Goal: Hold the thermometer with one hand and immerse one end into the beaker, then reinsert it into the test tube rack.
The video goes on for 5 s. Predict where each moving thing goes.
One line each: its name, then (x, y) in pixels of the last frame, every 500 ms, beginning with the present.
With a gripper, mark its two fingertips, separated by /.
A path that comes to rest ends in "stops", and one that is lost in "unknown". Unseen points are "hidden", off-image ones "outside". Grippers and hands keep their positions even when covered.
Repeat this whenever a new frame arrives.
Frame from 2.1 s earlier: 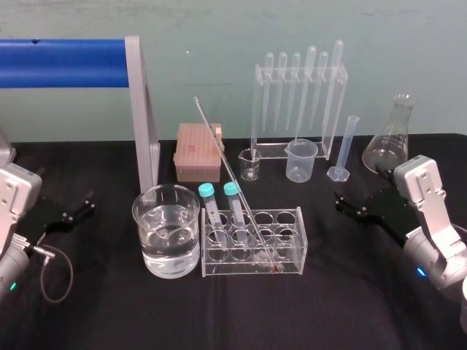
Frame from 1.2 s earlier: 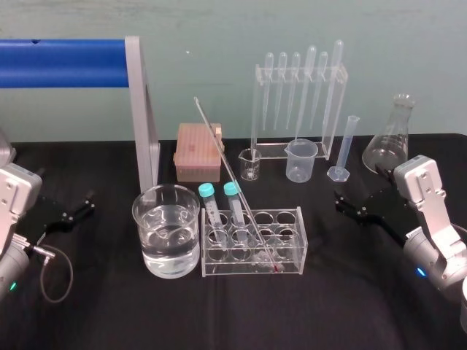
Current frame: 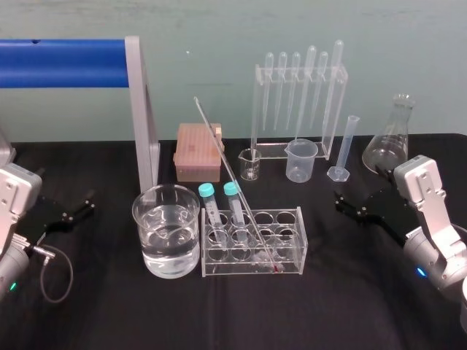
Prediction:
glass thermometer with red tip: (236, 184) (236, 184) (236, 184) (236, 184) (236, 184) (236, 184) (236, 184) (236, 184) (236, 182) (241, 150) (236, 86)
robot's right gripper: (336, 187)/(374, 166) (335, 184)/(373, 165) (289, 174)/(320, 154) (218, 174)/(247, 147) (193, 165)/(225, 139) (194, 163)/(226, 138) (199, 158)/(219, 142) (209, 152)/(214, 148) (212, 150)/(215, 148) (222, 115)/(225, 113) (242, 41)/(245, 39)

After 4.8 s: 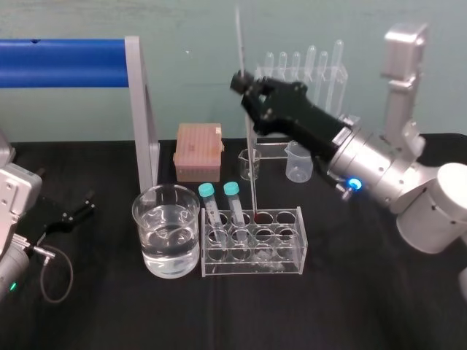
glass thermometer with red tip: (247, 114) (220, 45) (153, 83) (154, 127) (156, 155) (158, 167) stops
robot's right gripper: (234, 75)/(237, 73) outside (134, 40)/(136, 38) (136, 95)/(138, 93) (134, 125)/(136, 122) (135, 138)/(137, 136) (137, 140)/(139, 137) stops

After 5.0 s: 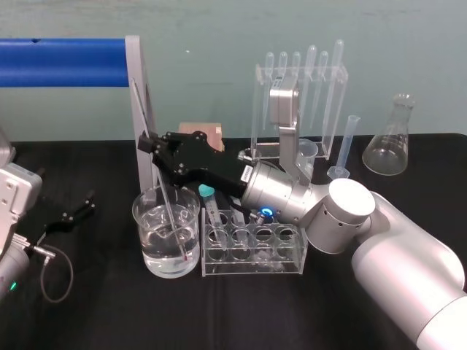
glass thermometer with red tip: (160, 170) (159, 172) (160, 171) (160, 172) (160, 172) (160, 174) (159, 175) (157, 131) (208, 126) (259, 121) (272, 128)
robot's right gripper: (139, 138)/(141, 135) (139, 140)/(141, 138) (140, 140)/(142, 137) (140, 140)/(142, 138) (140, 141)/(141, 139) (139, 142)/(141, 140) (139, 144)/(141, 141) (140, 103)/(142, 101) outside (262, 58)/(264, 56) (266, 94)/(268, 92)

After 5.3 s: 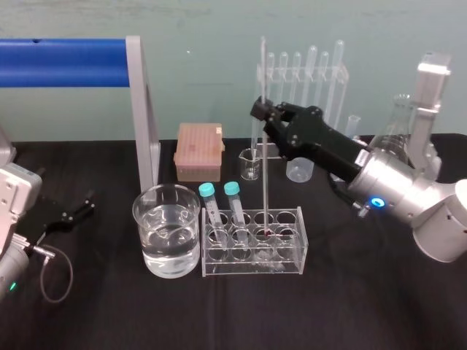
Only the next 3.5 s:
glass thermometer with red tip: (265, 136) (252, 164) (251, 174) (244, 180) (235, 185) stops
robot's right gripper: (253, 104)/(255, 102) (239, 132)/(241, 130) (235, 143)/(237, 141) (234, 144)/(237, 141) (226, 148)/(240, 134) (242, 132)/(270, 110) (324, 159)/(361, 149) (327, 172)/(364, 161)

